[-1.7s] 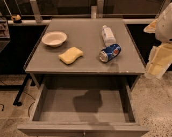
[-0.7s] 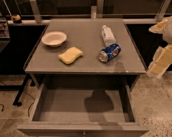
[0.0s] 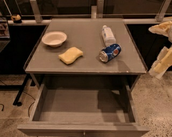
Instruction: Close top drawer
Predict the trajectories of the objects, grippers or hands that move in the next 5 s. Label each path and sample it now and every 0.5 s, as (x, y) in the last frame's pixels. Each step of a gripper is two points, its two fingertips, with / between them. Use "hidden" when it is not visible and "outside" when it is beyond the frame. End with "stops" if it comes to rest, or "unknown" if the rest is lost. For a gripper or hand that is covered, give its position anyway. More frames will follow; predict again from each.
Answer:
robot gripper with yellow fingers: (149, 29)/(151, 74) (151, 29)/(152, 74) (140, 29)/(143, 72) (128, 30)/(134, 71) (127, 31)/(132, 72) (133, 38)/(132, 82) (139, 45)/(133, 91) (140, 53)/(132, 94) (134, 62)/(128, 83) (131, 68)/(130, 75) (132, 73)/(131, 76)

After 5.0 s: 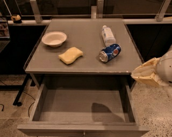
grey wooden top drawer: (84, 106) (84, 106) (84, 106) (84, 106) (84, 106) (84, 106) (84, 106) (84, 105) (84, 103) (84, 99) (85, 95)
robot gripper with yellow fingers: (132, 73)/(131, 76) (132, 89)/(132, 92) (130, 102)/(129, 105) (127, 114)/(126, 116) (126, 121)/(126, 124) (128, 126)/(127, 128) (129, 131)/(128, 133) (127, 132)/(126, 134) (126, 131)/(125, 133) (122, 127)/(121, 129) (118, 122)/(117, 124)

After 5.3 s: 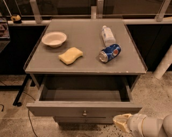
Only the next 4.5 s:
grey wooden top drawer: (85, 91) (85, 89) (85, 87) (85, 83) (85, 80) (85, 79) stops
robot gripper with yellow fingers: (114, 117)/(113, 119) (114, 111)/(113, 113) (113, 105)/(113, 107) (113, 99)/(112, 101) (112, 93)/(112, 95) (112, 90)/(112, 92) (112, 89)/(111, 91) (113, 99)/(112, 100) (116, 107)/(115, 108) (121, 105)/(111, 110)

